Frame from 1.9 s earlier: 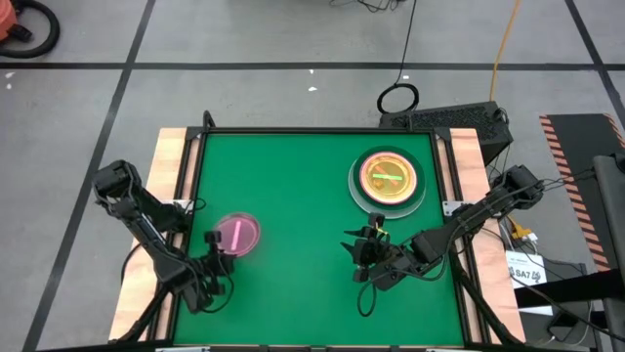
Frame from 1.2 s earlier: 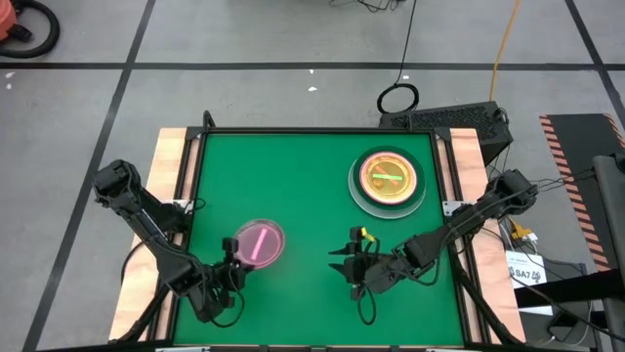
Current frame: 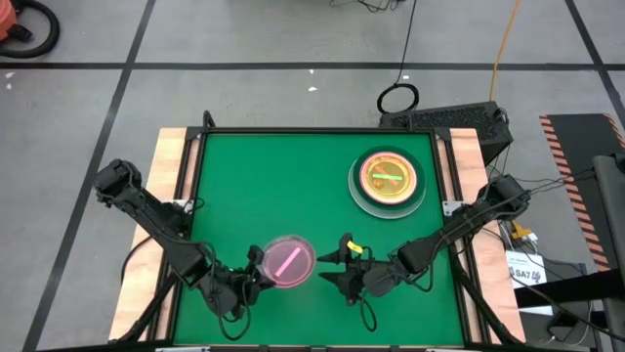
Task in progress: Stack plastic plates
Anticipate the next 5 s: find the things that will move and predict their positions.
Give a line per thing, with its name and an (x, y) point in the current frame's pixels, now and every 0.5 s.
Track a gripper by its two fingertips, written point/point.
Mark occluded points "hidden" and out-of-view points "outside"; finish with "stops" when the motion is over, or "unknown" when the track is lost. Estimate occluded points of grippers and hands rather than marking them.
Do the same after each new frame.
translucent pink plate: (288, 261) (291, 262) (294, 263) (297, 261) (300, 258) (302, 255) (317, 230) (355, 199) (384, 178) stops
robot's left gripper: (276, 284)/(275, 285) (277, 286)/(277, 287) (280, 286)/(280, 287) (283, 283)/(283, 283) (286, 278)/(286, 279) (295, 265)/(291, 276) (302, 259)/(299, 276) (301, 272)/(297, 289) (307, 247)/(307, 263) (314, 243)/(316, 258) (315, 246)/(316, 262)
robot's right gripper: (319, 273)/(317, 258) (317, 281)/(314, 265) (316, 285)/(312, 274) (316, 274)/(314, 270) (318, 274)/(318, 274) (317, 274)/(317, 273) (323, 250)/(323, 250) (352, 220)/(352, 220) (375, 200)/(375, 200) (378, 195)/(378, 195) (380, 190)/(380, 189)

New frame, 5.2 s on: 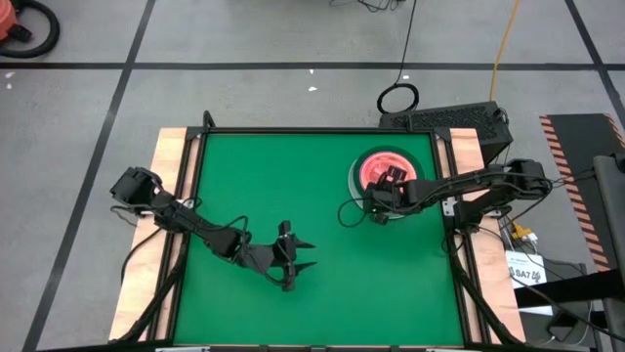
robot's left gripper: (315, 248)/(317, 264) (321, 238)/(322, 254) (317, 211)/(317, 214) (276, 205)/(277, 206) (260, 206)/(260, 208) (257, 204)/(257, 206) (249, 201)/(250, 202) (248, 198)/(248, 199) stops
robot's right gripper: (375, 191)/(377, 187) (370, 191)/(374, 183) (360, 197)/(360, 195) (368, 200)/(368, 200) (376, 202)/(376, 202) (380, 203)/(380, 203) (383, 204)/(383, 204) stops

